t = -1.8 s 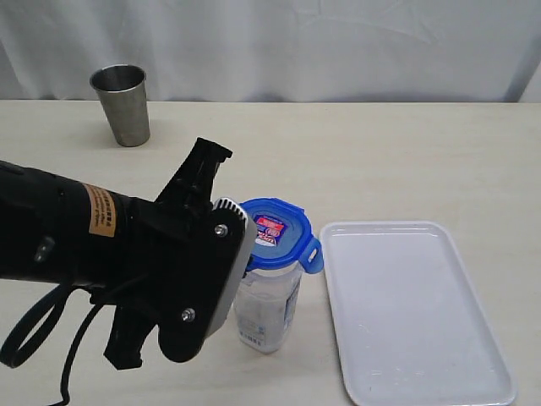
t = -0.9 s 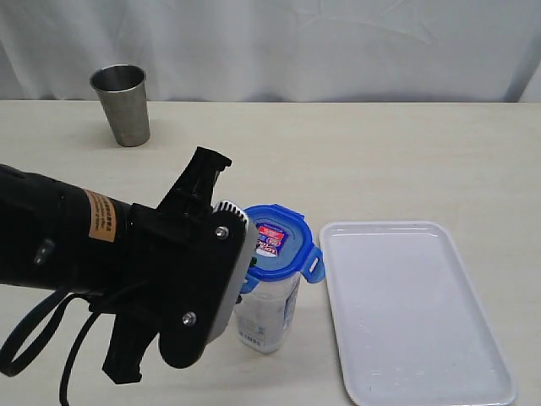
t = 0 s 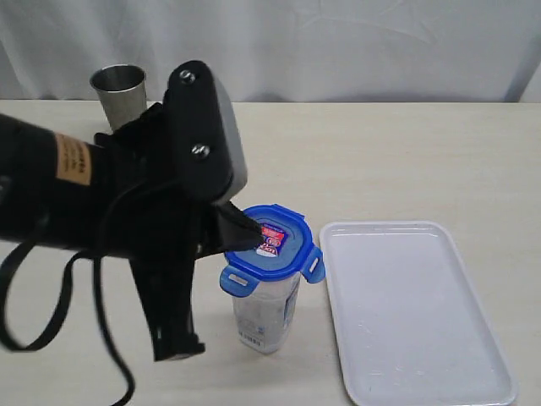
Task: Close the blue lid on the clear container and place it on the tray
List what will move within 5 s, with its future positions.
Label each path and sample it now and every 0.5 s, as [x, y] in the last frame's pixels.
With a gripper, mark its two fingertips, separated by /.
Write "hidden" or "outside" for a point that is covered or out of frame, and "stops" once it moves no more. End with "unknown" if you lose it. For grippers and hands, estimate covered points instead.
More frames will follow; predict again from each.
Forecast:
robot's left gripper: [256, 244]/[256, 249] [276, 237]/[277, 240] [272, 239]/[273, 242] [251, 143]/[277, 211] [126, 109]/[180, 175] [94, 206]/[151, 254] [136, 262]/[178, 332] [166, 278]/[205, 341] [168, 264]/[211, 323] [168, 260]/[212, 328] [165, 266]/[210, 344]

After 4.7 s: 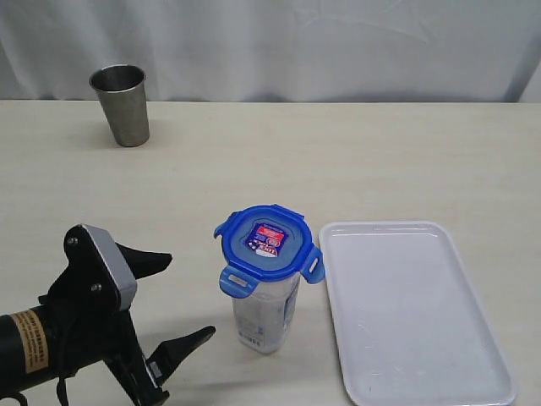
blue lid: [269, 244] [269, 244] [269, 244] [269, 244] [269, 243] [270, 241] [270, 236] [272, 228] [275, 222] [274, 227] [274, 228]
clear plastic container: [266, 294] [266, 294] [266, 294] [266, 294] [266, 293] [266, 291] [266, 286] [268, 279] stops
robot's left gripper: [167, 262]/[210, 331] [167, 265]/[211, 344] [170, 241]/[220, 316] [206, 259]/[244, 345] [226, 246]/[265, 325] [228, 242]/[270, 317] [230, 240]/[268, 318] [231, 230]/[269, 307] [235, 228]/[272, 305] [238, 232]/[273, 311] [233, 238]/[267, 317]

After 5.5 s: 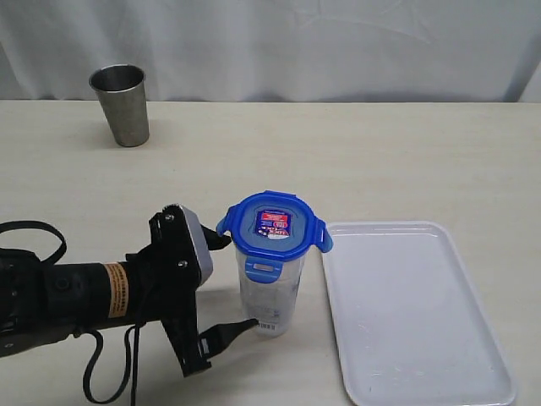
robot's left gripper: [228, 246]/[255, 326] [217, 231]/[241, 310] [233, 223]/[252, 296] [242, 230]/[257, 305] [244, 232]/[256, 308] [243, 232]/[256, 309] [244, 232]/[255, 310] [244, 233]/[255, 310] [249, 230]/[261, 309] [259, 228]/[268, 304] [280, 233]/[286, 313]
robot's right gripper: outside [515, 156]/[518, 157] [487, 169]/[491, 170] [431, 229]/[435, 229] [345, 241]/[348, 240] [371, 214]/[373, 214] [340, 261]/[341, 261] [311, 265]/[313, 265] stops

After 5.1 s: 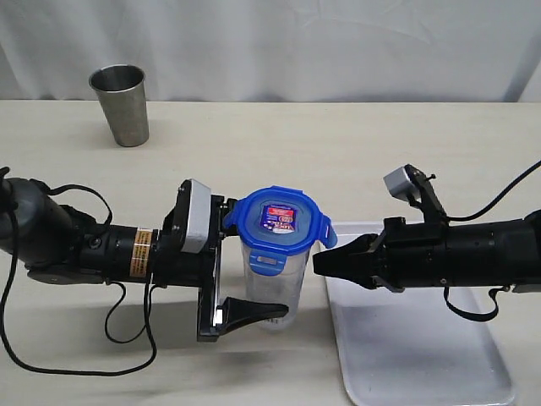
blue lid: [279, 223] [279, 223] [279, 224] [279, 230] [279, 236] [268, 215] [235, 183] [230, 179] [229, 179] [225, 180] [219, 180]
clear plastic container: [275, 271] [275, 271] [275, 271] [274, 270] [273, 268] [264, 256] [236, 229] [231, 226] [231, 226] [229, 226] [226, 226]
robot's left gripper: [282, 230]/[288, 310] [284, 231]/[289, 311] [284, 231]/[289, 311] [284, 231]/[289, 311] [284, 236]/[289, 298] [274, 229]/[286, 282] [236, 202]/[253, 247] [235, 201]/[252, 246] stops
robot's right gripper: [312, 265]/[314, 265] [312, 265]/[314, 265] [312, 265]/[314, 265] [312, 265]/[314, 265] [313, 266]/[315, 265] [315, 256]/[317, 255] [332, 173]/[353, 171] [249, 112]/[277, 108] [238, 147]/[272, 142] [228, 179]/[259, 175] [213, 194]/[242, 195]

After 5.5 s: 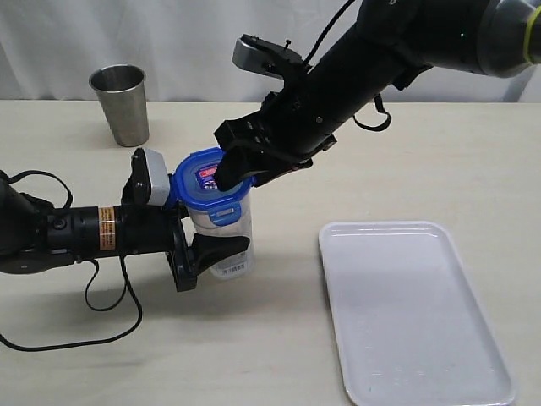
blue lid: [213, 180] [213, 180] [214, 180] [213, 179] [208, 178] [198, 174] [208, 188] [218, 202] [227, 213] stops
clear plastic container: [223, 226] [223, 226] [223, 226] [222, 226] [218, 224] [211, 219] [210, 221] stops
robot's left gripper: [232, 202]/[249, 245] [232, 202]/[249, 245] [232, 202]/[249, 245] [232, 202]/[249, 245] [229, 200]/[248, 241] [224, 194]/[244, 233] [223, 183]/[243, 233] [234, 181]/[244, 238] [240, 190]/[245, 249] [244, 199]/[245, 260] [244, 198]/[246, 260]
robot's right gripper: [216, 190]/[249, 186] [227, 178]/[258, 163] [215, 143]/[234, 110] [223, 216]/[220, 174] [225, 216]/[220, 181] [216, 215]/[208, 181] [216, 212]/[209, 177] [229, 212]/[225, 175] [224, 201]/[229, 153] [229, 234]/[229, 196] [227, 227]/[227, 193]

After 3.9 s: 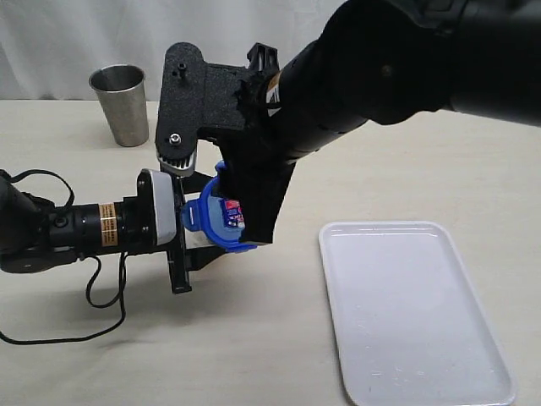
blue lid: [227, 213] [228, 214] [229, 215] [233, 204] [241, 185] [244, 175] [245, 173] [245, 170] [246, 168] [250, 173] [252, 174]
clear plastic container: [208, 223] [209, 223] [209, 223] [213, 215] [219, 202] [222, 194] [221, 193] [219, 190] [219, 189] [223, 193] [227, 197]
robot's left gripper: [236, 184]/[244, 242] [244, 198]/[246, 258] [245, 200]/[245, 262] [233, 178]/[249, 231] [235, 182]/[250, 234] [229, 177]/[247, 225] [227, 176]/[246, 224] [225, 175]/[245, 221] [223, 174]/[243, 219] [227, 177]/[246, 224] [234, 179]/[250, 229]
robot's right gripper: [216, 190]/[219, 139] [229, 225]/[228, 186] [228, 235]/[227, 200] [240, 173]/[251, 140] [274, 165]/[292, 136] [203, 164]/[236, 152] [205, 169]/[238, 157] [201, 173]/[224, 159] [209, 176]/[230, 158] [199, 164]/[231, 138] [228, 71]/[232, 67]

